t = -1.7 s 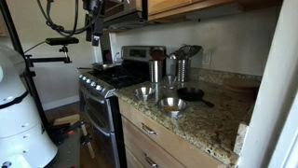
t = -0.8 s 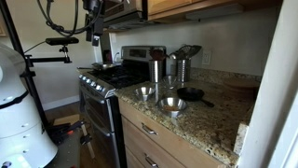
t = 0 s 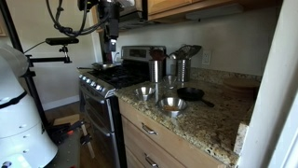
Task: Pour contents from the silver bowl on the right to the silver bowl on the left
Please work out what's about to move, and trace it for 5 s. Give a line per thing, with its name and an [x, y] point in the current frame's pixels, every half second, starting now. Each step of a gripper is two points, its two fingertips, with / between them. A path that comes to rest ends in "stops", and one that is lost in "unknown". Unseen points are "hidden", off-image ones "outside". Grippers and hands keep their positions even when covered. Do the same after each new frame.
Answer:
large silver bowl: [172, 106] [172, 106] [172, 106] [172, 106] [172, 106] [172, 106] [172, 106] [172, 106] [172, 106] [176, 107] [179, 107]
gripper: [113, 51]/[108, 53] [129, 68]/[129, 69] [141, 86]/[143, 84] [146, 90]/[147, 88] [150, 96]/[151, 93] [160, 106]/[161, 101] [170, 113]/[172, 107] [174, 118]/[176, 111] [175, 118]/[177, 112] [176, 119]/[177, 114] [181, 114]/[181, 112]

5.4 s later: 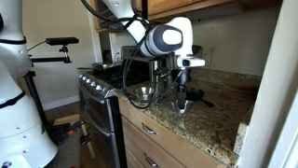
large silver bowl: [181, 106] [182, 104] [180, 103] [178, 102] [174, 101] [170, 98] [167, 93] [161, 87] [155, 86] [149, 85] [144, 82]
gripper: [183, 112]/[183, 111] [183, 108]/[183, 108] [183, 108]/[183, 108] [182, 105]/[181, 104] [180, 102]/[179, 102] [177, 101]/[176, 100] [177, 94]/[176, 93] [167, 88]/[166, 88] [160, 86]/[159, 86] [156, 83]/[155, 83] [153, 80]/[152, 80]

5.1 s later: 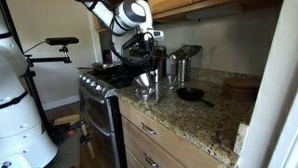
gripper: [153, 79]/[152, 79] [154, 74]/[153, 74] [155, 76]/[154, 76] [157, 76]/[156, 77] [157, 73]/[156, 73] [155, 72]/[154, 73] [155, 71]/[154, 72] [153, 70]/[152, 71] [152, 72]/[151, 73] [154, 70]/[153, 71] [156, 69]/[155, 70]

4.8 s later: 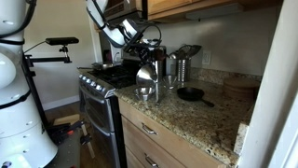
gripper: [155, 69]/[154, 70] [156, 69]/[155, 70] [155, 69]/[154, 70] [154, 68]/[153, 69] [154, 67]/[153, 69] [153, 67]/[152, 68] [154, 67]/[153, 69] [154, 67]/[154, 69] [155, 66]/[154, 67] [155, 65]/[154, 66] [152, 62]/[151, 64]

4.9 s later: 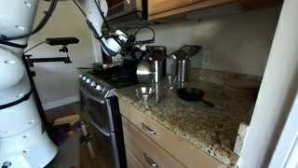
large silver bowl: [146, 72] [146, 71] [149, 70] [154, 69] [161, 71] [168, 77] [180, 88] [188, 98] [181, 98] [175, 99] [173, 102]
gripper: [153, 63]/[152, 64] [152, 61]/[151, 63] [157, 61]/[156, 62] [163, 59]/[162, 60] [165, 59]/[164, 60] [170, 67]/[170, 69] [181, 84]/[181, 85] [187, 98]/[187, 98] [183, 100]/[182, 99] [176, 102]/[176, 102] [175, 104]/[174, 102]

